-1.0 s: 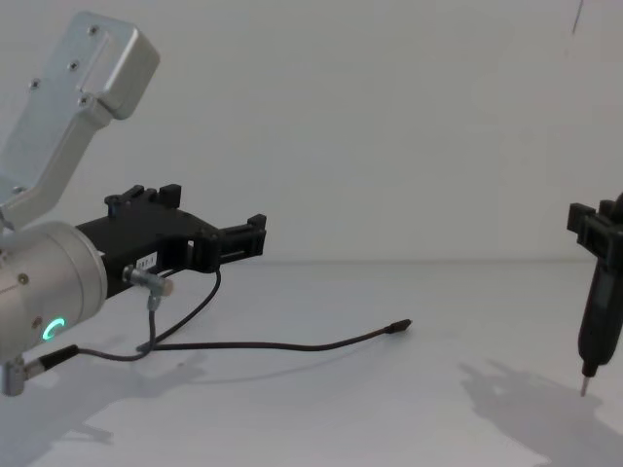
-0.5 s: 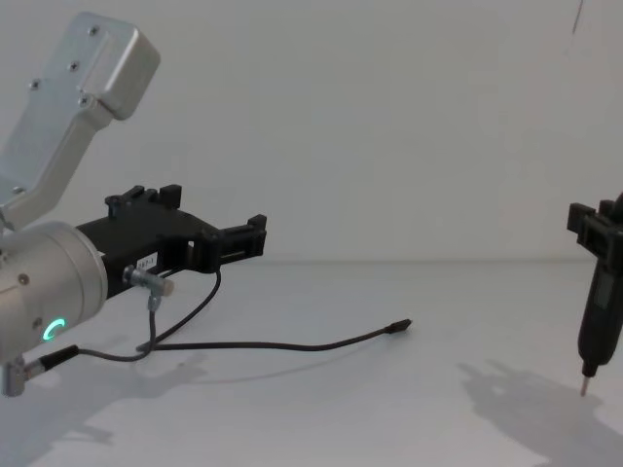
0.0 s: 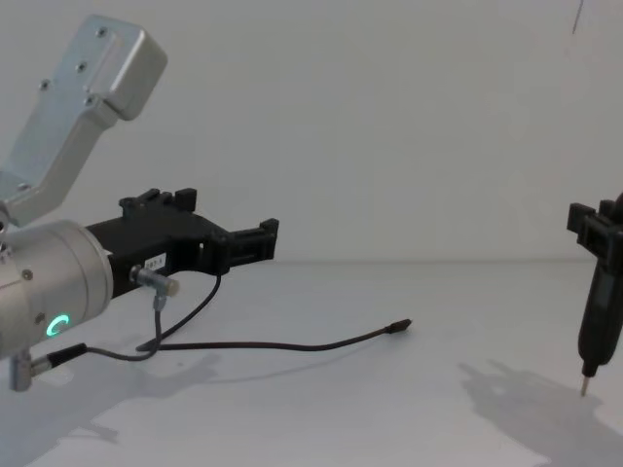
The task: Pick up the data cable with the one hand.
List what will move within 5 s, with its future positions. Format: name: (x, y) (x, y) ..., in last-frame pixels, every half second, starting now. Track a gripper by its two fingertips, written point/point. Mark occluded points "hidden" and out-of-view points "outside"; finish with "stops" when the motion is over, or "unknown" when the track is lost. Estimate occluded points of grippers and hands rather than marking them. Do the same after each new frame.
left gripper: (271, 235)/(188, 199) (306, 249)/(233, 216) (333, 286)/(269, 258) (353, 311)/(296, 290) (368, 308)/(311, 287) (383, 316)/(326, 285) (390, 334)/(333, 294) (390, 345)/(330, 306) (380, 349)/(317, 313) (366, 353)/(304, 320) (354, 349)/(310, 327)

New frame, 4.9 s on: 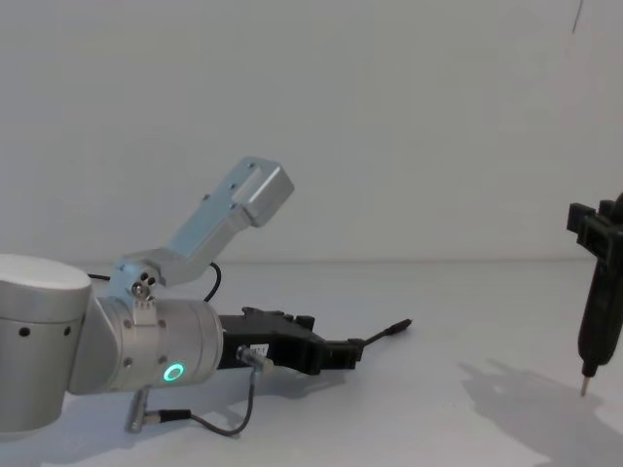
black data cable: (210, 317) (207, 317) (203, 316) (213, 311) (217, 305) (206, 298) (210, 297) (212, 297) stops
black voltage tester pen: (604, 295) (604, 295) (604, 295) (604, 295) (604, 295) (604, 294) (600, 278) (583, 218) (566, 158) (550, 109) (533, 104)
left gripper: (357, 350)/(308, 326) (343, 343)/(321, 333) (333, 341)/(325, 337) (341, 315)/(333, 310) (338, 289)/(331, 284) (305, 266)/(297, 261) (301, 261)/(294, 256) (303, 261)/(296, 256) stops
right gripper: (576, 217)/(607, 212) (576, 217)/(607, 212) (576, 217)/(607, 212) (576, 217)/(607, 212) (576, 217)/(607, 212) (576, 216)/(607, 211) (574, 200)/(605, 196) (561, 136)/(591, 133) (549, 72)/(577, 70) (536, 20)/(563, 18) (521, 14)/(547, 13)

